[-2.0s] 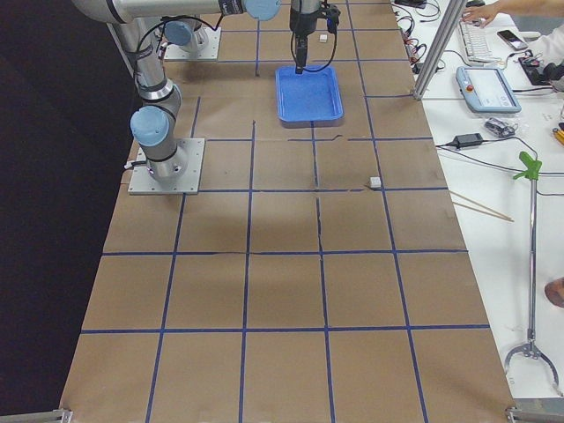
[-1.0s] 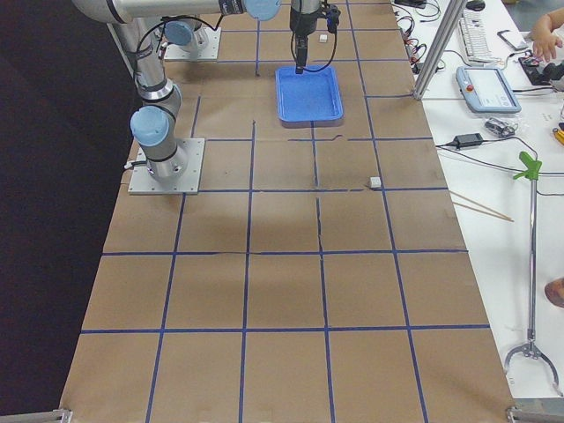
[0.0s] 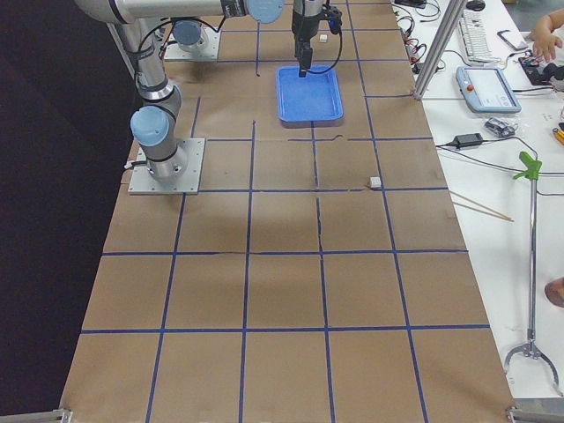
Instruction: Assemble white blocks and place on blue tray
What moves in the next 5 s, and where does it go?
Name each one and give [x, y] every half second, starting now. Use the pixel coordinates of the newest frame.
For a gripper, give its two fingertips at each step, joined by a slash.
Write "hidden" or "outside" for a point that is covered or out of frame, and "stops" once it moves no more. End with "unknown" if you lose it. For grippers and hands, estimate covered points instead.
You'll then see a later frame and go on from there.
white block: [323, 38] hidden hidden hidden [323, 38] [324, 41] [325, 46] [321, 55] [314, 68] [307, 81] [304, 89]
robot's left gripper: outside [313, 14]/[313, 23] [321, 28]/[321, 37] [323, 33]/[322, 43] [324, 37]/[324, 44] [326, 39]/[325, 42] [328, 46]/[324, 49] [325, 55]/[319, 57] [314, 74]/[307, 76] [309, 87]/[301, 88] [307, 93]/[299, 94]
robot's right gripper: [297, 59]/[303, 77] [299, 76]/[317, 92] [316, 107]/[343, 115] [355, 132]/[385, 132] [369, 151]/[396, 150] [367, 171]/[392, 169] [362, 181]/[386, 180] [361, 185]/[385, 183] [361, 185]/[384, 183] [367, 185]/[380, 184] [372, 184]/[381, 183]

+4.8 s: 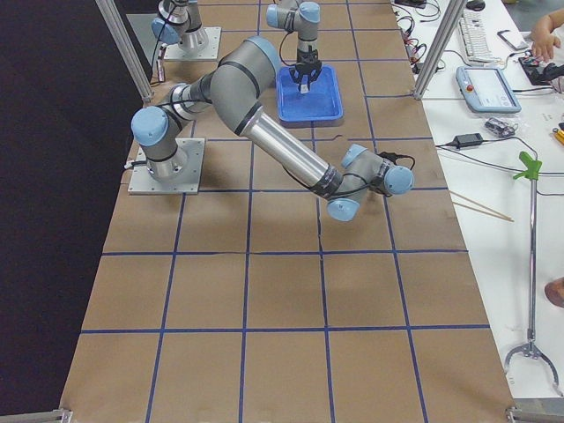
robot's left gripper: [308, 91]/[301, 91] [306, 94]/[298, 95] [312, 77]/[292, 78] [302, 35]/[281, 35] [297, 6]/[277, 9] outside outside outside outside stops
robot's right gripper: [370, 185]/[380, 184] [374, 180]/[384, 179] [369, 161]/[379, 160] [343, 136]/[353, 136] [321, 118]/[330, 117] [314, 99]/[323, 99] [306, 97]/[314, 97] [301, 100]/[309, 100] stops

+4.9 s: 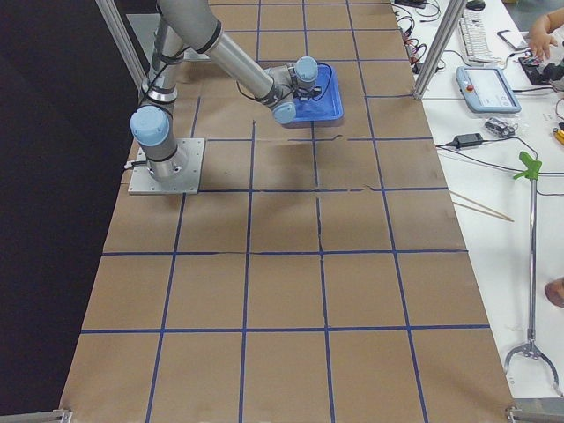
robot's right gripper: [300, 99]/[308, 99] [299, 99]/[307, 99] [298, 99]/[306, 98] [298, 99]/[305, 98] [298, 99]/[305, 98] [298, 98]/[306, 98] [295, 97]/[307, 97] [294, 95]/[311, 94] [299, 88]/[320, 89] [301, 86]/[321, 93] [305, 89]/[319, 104]

